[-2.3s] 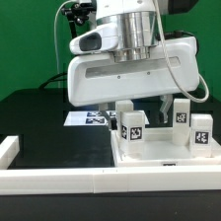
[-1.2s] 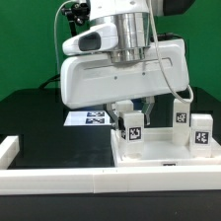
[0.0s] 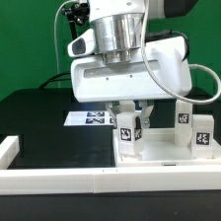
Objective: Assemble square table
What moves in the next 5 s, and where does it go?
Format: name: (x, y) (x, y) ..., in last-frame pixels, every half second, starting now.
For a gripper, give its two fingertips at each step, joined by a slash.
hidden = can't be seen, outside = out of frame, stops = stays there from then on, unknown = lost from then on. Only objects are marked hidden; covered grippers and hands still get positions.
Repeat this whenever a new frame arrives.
gripper: (124, 128)/(139, 128) (125, 128)/(137, 129) (119, 127)/(156, 126) (117, 129)/(159, 125) (116, 131)/(155, 124) (121, 130)/(149, 125) (125, 129)/(141, 126) (122, 130)/(140, 128) (120, 131)/(137, 130) (128, 130)/(140, 131) (123, 129)/(147, 131)

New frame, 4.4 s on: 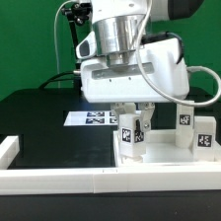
gripper: (126, 130)/(140, 131) (125, 129)/(143, 131) (118, 130)/(155, 129) (121, 131)/(163, 128) (114, 134)/(152, 129) (119, 134)/(144, 129) (124, 133)/(140, 130) (123, 133)/(141, 132) (122, 132)/(139, 132) (125, 132)/(137, 133) (118, 132)/(151, 132)

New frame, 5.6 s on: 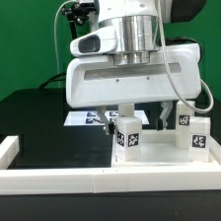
white table leg: (128, 139) (128, 139) (131, 139) (133, 139) stops
gripper: (114, 133)/(156, 130) (113, 135)/(151, 130) (123, 134)/(140, 131) (123, 133)/(140, 131) (122, 132)/(140, 132) (125, 132)/(138, 134) (118, 132)/(152, 134) (116, 134)/(157, 131) (117, 135)/(156, 130) (117, 136)/(152, 129) (125, 134)/(141, 131)

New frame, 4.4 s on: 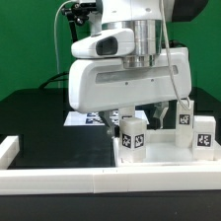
gripper: (117, 136)/(152, 129) (125, 134)/(142, 130) (124, 133)/(141, 131) (123, 133)/(141, 132) (127, 132)/(142, 133) (125, 131)/(145, 134) (115, 131)/(155, 131) (115, 133)/(156, 130) (115, 135)/(150, 128) (124, 133)/(140, 130) (123, 132)/(141, 131)

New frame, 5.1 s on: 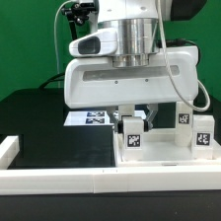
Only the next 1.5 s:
white table leg: (134, 139) (129, 139) (128, 139) (126, 139)
gripper: (123, 132)/(141, 131) (121, 132)/(139, 133) (116, 132)/(139, 133) (110, 131)/(147, 134)

